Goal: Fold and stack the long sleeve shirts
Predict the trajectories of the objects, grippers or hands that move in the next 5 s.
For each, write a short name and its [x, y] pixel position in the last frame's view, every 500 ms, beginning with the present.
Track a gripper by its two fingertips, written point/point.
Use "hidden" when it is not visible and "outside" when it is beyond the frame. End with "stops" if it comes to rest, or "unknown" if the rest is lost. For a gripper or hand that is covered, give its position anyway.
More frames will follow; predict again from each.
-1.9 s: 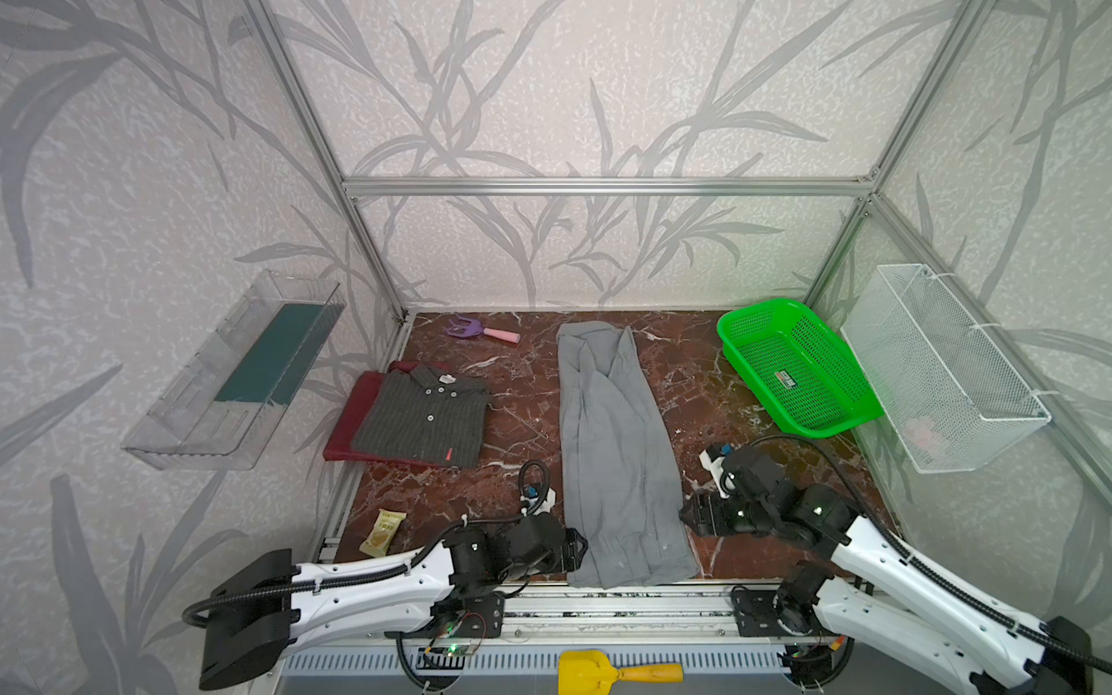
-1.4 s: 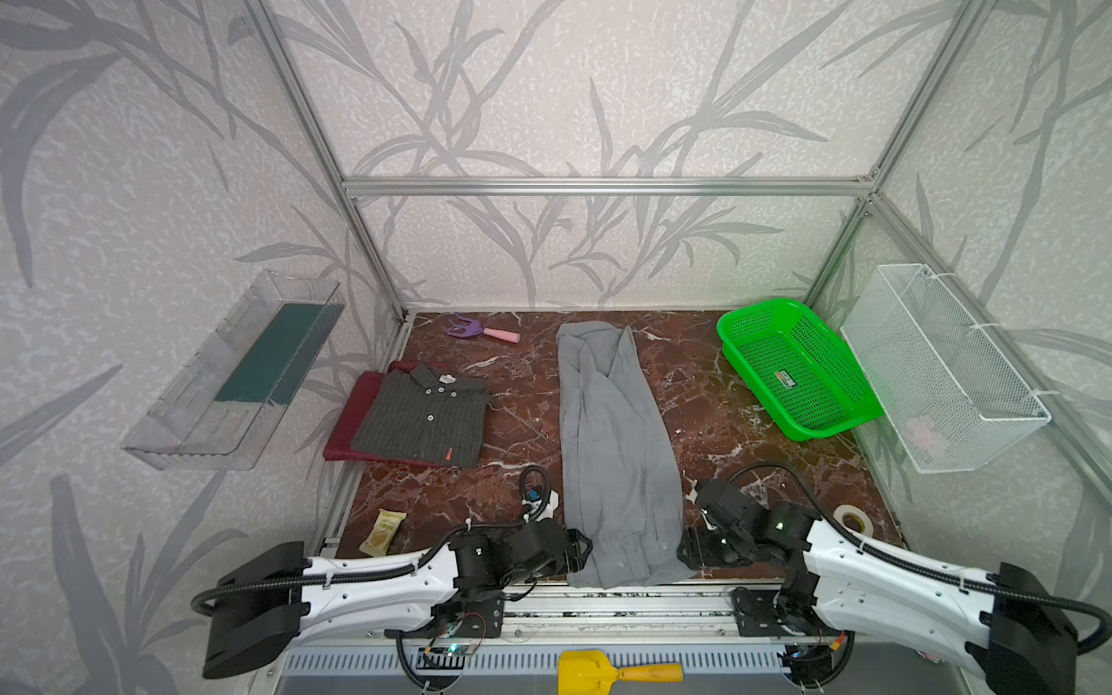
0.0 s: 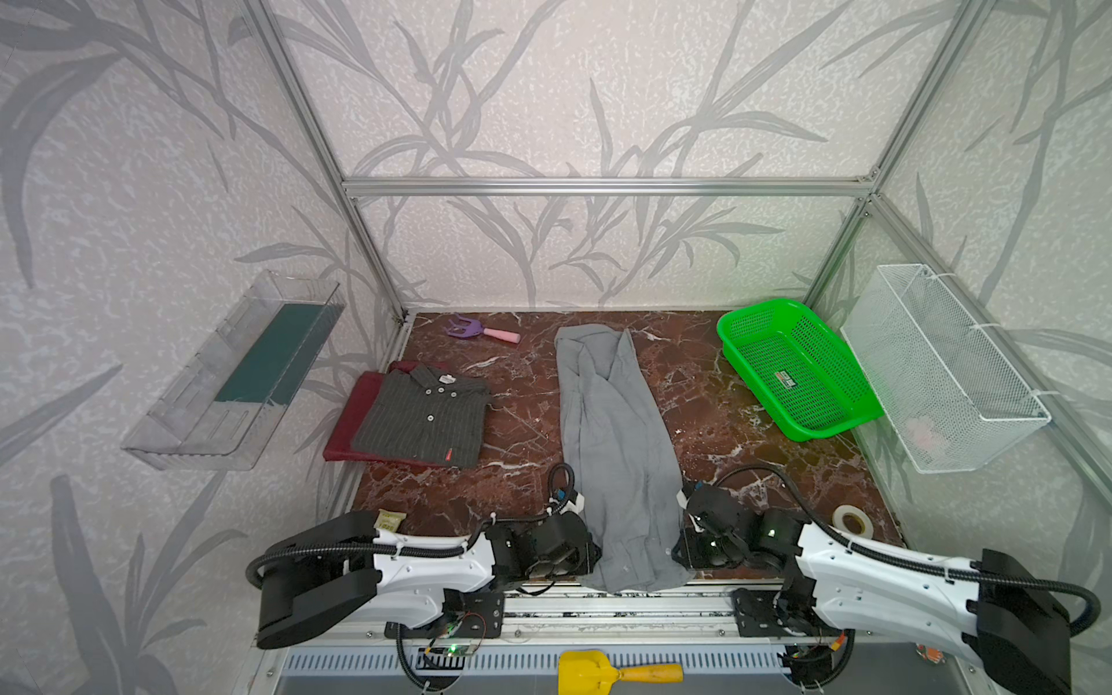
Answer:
light gray long sleeve shirt: [619, 462] [618, 459] [617, 452] [615, 439] [613, 424] [611, 410] [610, 404] [611, 404] [612, 407] [615, 422] [619, 453]
left gripper: [601, 554]/[594, 568] [595, 543]/[590, 553] [595, 523]/[590, 532] [590, 496]/[587, 505] [586, 468]/[583, 477] [583, 447]/[580, 456] [584, 431]/[580, 440] [585, 432]/[582, 441] [584, 445]/[581, 454] [584, 471]/[581, 480] [585, 512]/[582, 520]
right gripper: [674, 553]/[681, 563] [670, 545]/[676, 555] [665, 525]/[670, 533] [661, 496]/[666, 505] [654, 467]/[660, 476] [645, 442]/[650, 450] [640, 428]/[646, 435] [641, 432]/[646, 439] [644, 449]/[650, 456] [649, 479]/[654, 486] [656, 525]/[661, 534]

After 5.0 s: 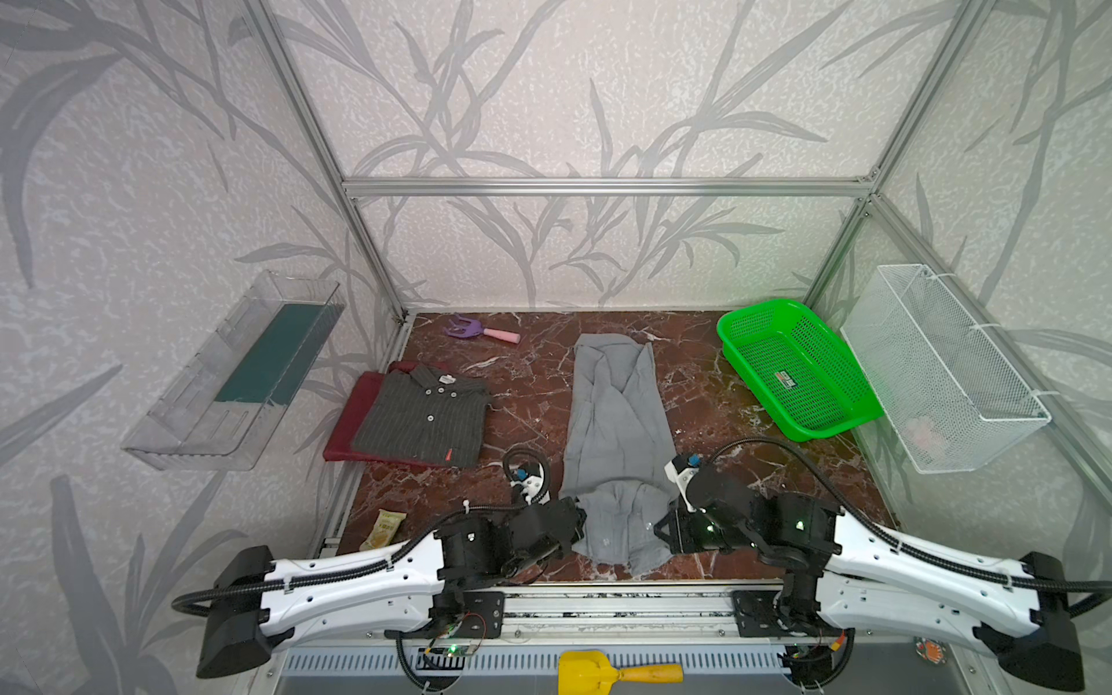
light gray long sleeve shirt: [619, 453] [619, 445] [620, 436] stops
left gripper: [586, 513]/[582, 521] [577, 500]/[575, 509] [587, 472]/[584, 481] [589, 457]/[584, 465] [586, 449]/[577, 465] [582, 466]/[573, 486] [582, 496]/[573, 515] [589, 499]/[580, 517] [592, 500]/[586, 511] [599, 486]/[594, 496] [609, 459]/[604, 468]
right gripper: [655, 526]/[660, 535] [665, 504]/[671, 513] [662, 480]/[667, 489] [656, 475]/[662, 483] [656, 465]/[666, 480] [655, 477]/[667, 495] [653, 505]/[663, 521] [651, 503]/[659, 516] [648, 495]/[654, 504] [639, 481]/[645, 489] [632, 461]/[638, 469]

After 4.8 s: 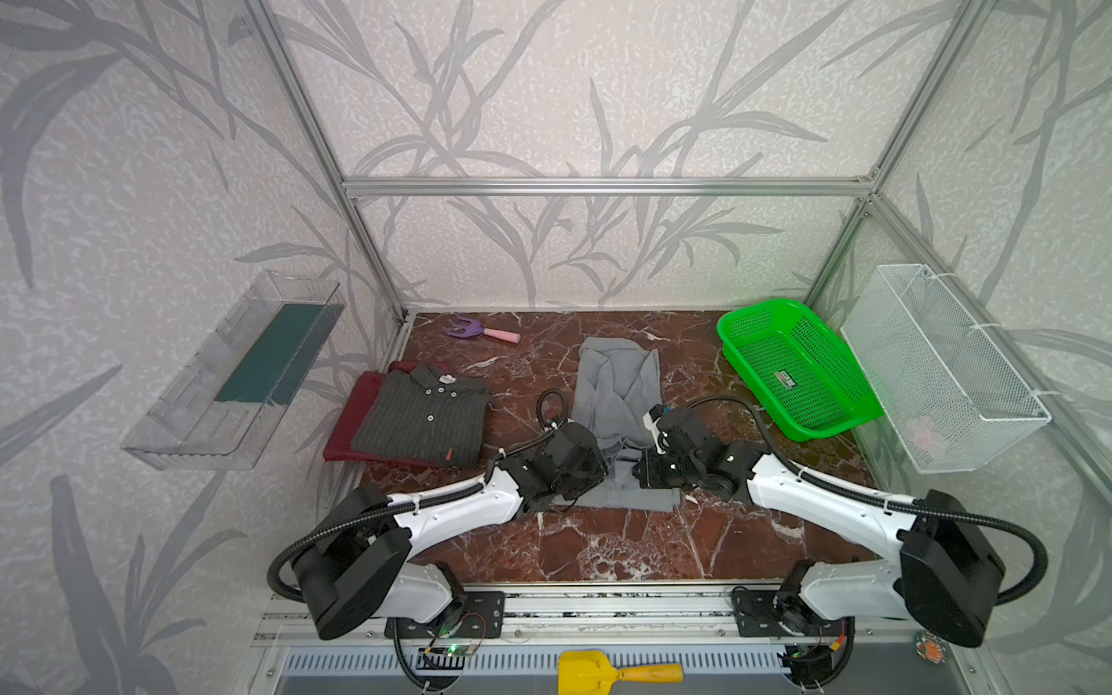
light gray long sleeve shirt: [617, 431] [617, 431] [617, 431] [617, 431] [617, 431] [618, 449] [613, 489] [608, 516] [616, 502] [629, 479] [631, 476]
left gripper: [608, 469]/[603, 478] [612, 440]/[607, 449] [615, 411]/[610, 420] [602, 417]/[592, 434] [580, 466]/[571, 482] [577, 458]/[568, 469] [579, 417]/[574, 433] [567, 409]/[565, 430] [546, 443]/[542, 466] [547, 460]/[542, 483] [557, 475]/[552, 497]
right gripper: [632, 469]/[638, 478] [632, 444]/[638, 452] [632, 418]/[638, 427] [638, 412]/[648, 425] [646, 419]/[655, 428] [652, 450]/[660, 458] [625, 485]/[633, 495] [599, 499]/[608, 511] [603, 476]/[611, 486] [623, 450]/[633, 460] [626, 448]/[638, 461]

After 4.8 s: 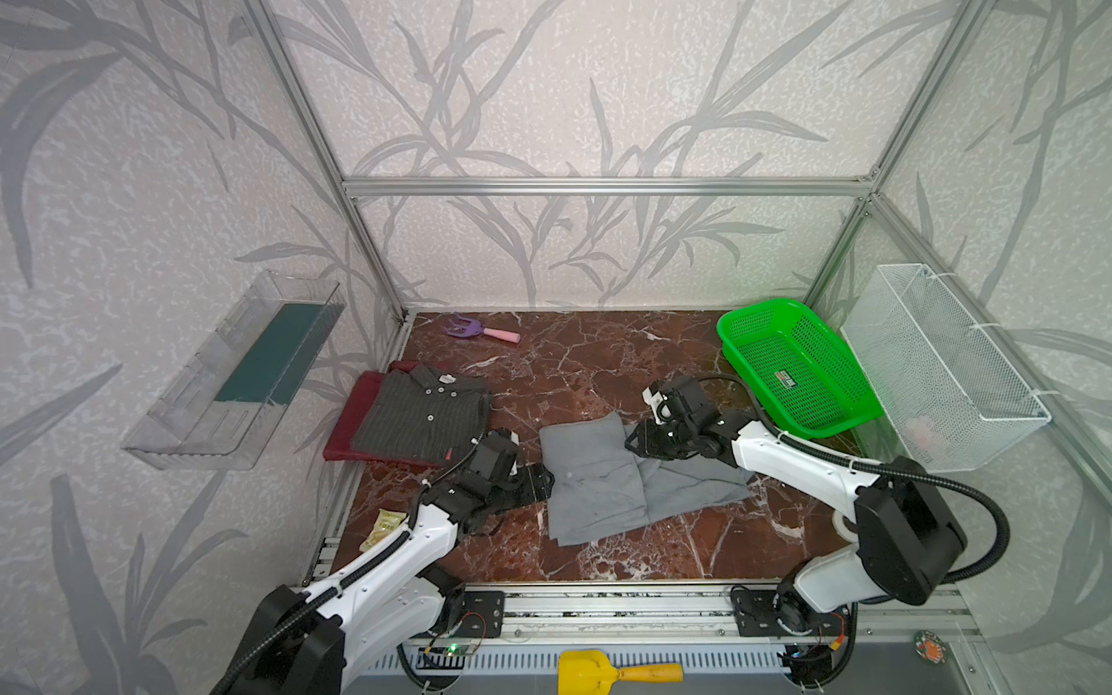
light gray long sleeve shirt: [631, 476] [631, 476] [631, 476] [630, 477] [624, 476] [600, 469] [582, 462] [594, 452] [599, 448] stops
left gripper: [551, 474]/[547, 497] [565, 475]/[559, 498] [576, 476]/[567, 498] [568, 478]/[562, 494] [560, 476]/[555, 488] [547, 461]/[541, 470] [544, 445]/[537, 452] [598, 434]/[589, 440] [631, 438]/[623, 443] [654, 438]/[645, 443] [671, 430]/[656, 435]
right gripper: [627, 441]/[639, 455] [625, 458]/[636, 470] [623, 472]/[633, 482] [620, 475]/[630, 484] [622, 476]/[632, 485] [647, 468]/[656, 477] [665, 462]/[674, 471] [657, 464]/[667, 473] stops

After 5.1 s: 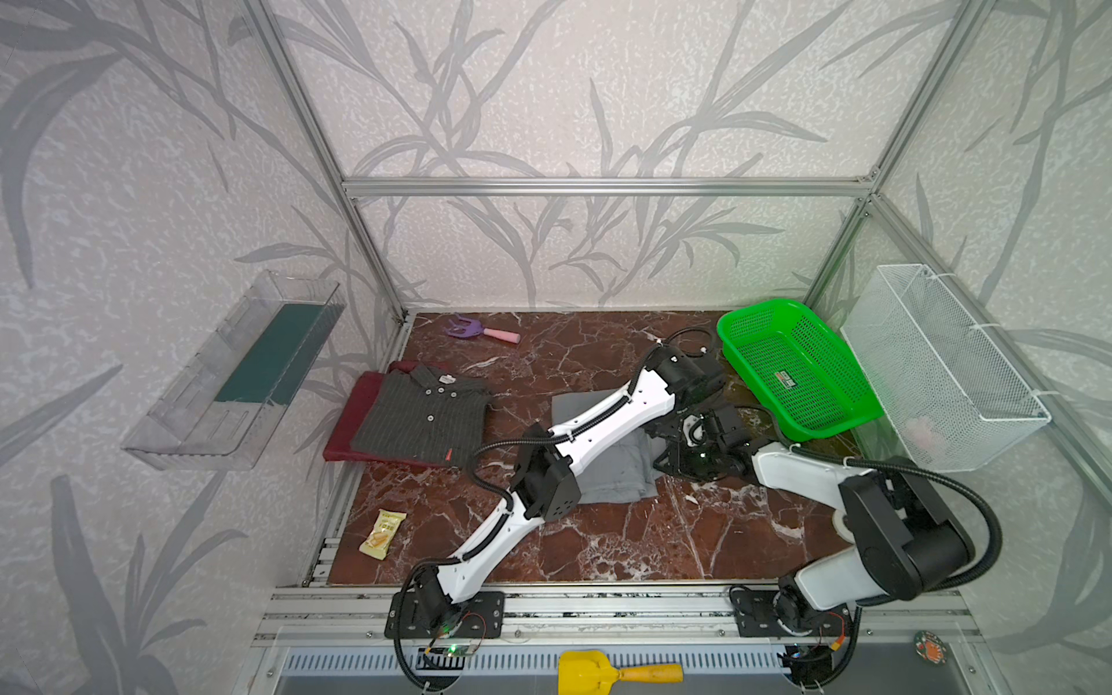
light gray long sleeve shirt: [605, 450] [606, 450] [606, 451] [618, 454] [621, 455] [622, 455] [622, 455] [635, 452] [727, 452] [734, 470] [681, 494]
left gripper: [674, 427]/[659, 433] [610, 452]/[589, 453] [616, 457]/[596, 457] [634, 465]/[614, 465] [640, 463]/[619, 463] [641, 469]/[622, 466] [641, 471]/[622, 467] [641, 426]/[635, 449] [599, 415]/[593, 448] [582, 431]/[574, 461] [550, 445]/[547, 474]
right gripper: [655, 462]/[665, 473] [639, 427]/[655, 441] [641, 420]/[654, 431] [650, 425]/[662, 436] [662, 437]/[672, 451] [660, 441]/[671, 455] [654, 448]/[666, 461] [669, 442]/[677, 452] [728, 430]/[734, 442] [706, 427]/[717, 435] [616, 475]/[628, 486]

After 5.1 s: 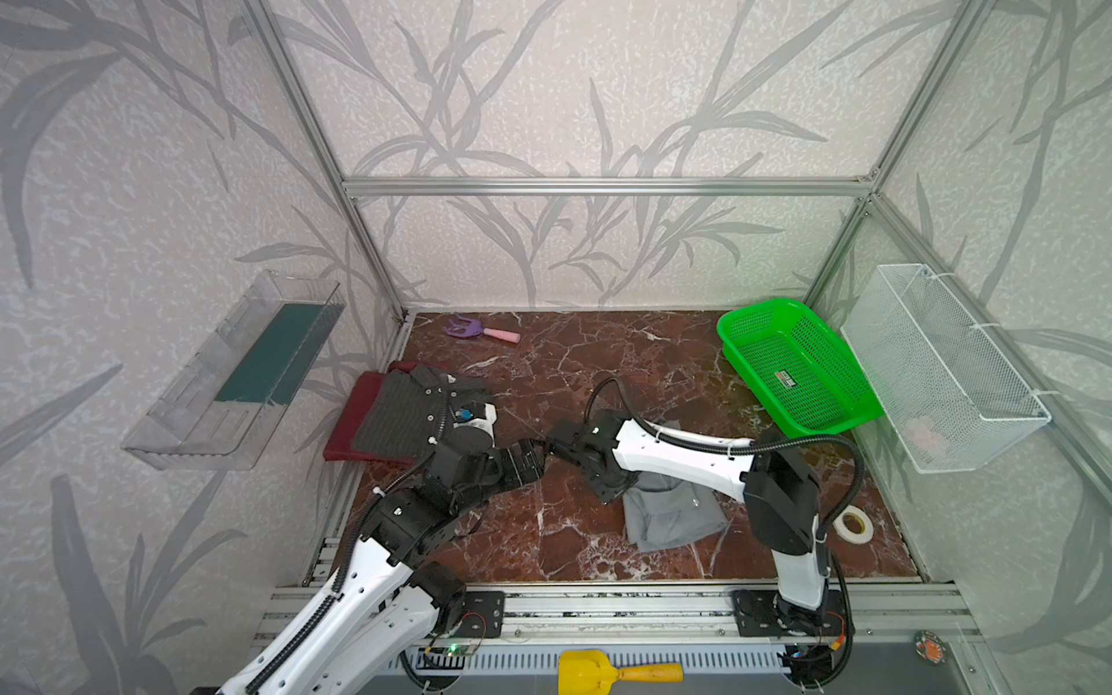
light gray long sleeve shirt: [669, 499] [653, 495] [650, 492] [630, 492] [611, 490] [602, 485] [587, 484] [577, 486] [571, 487] [562, 480] [547, 458]
left gripper: [542, 448]/[540, 476] [540, 471]/[537, 497] [549, 471]/[547, 497] [551, 449]/[549, 474] [550, 441]/[546, 465] [548, 462]/[540, 485] [549, 483]/[536, 505] [548, 494]/[533, 514] [543, 497]/[530, 518] [537, 488]/[526, 508] [528, 462]/[520, 479]
right gripper: [596, 487]/[608, 499] [568, 485]/[584, 506] [684, 488]/[695, 504] [660, 519]/[672, 534] [635, 526]/[647, 540] [658, 485]/[669, 499] [651, 472]/[660, 486] [629, 480]/[640, 495] [612, 491]/[627, 506] [592, 490]/[608, 504] [570, 472]/[582, 484]

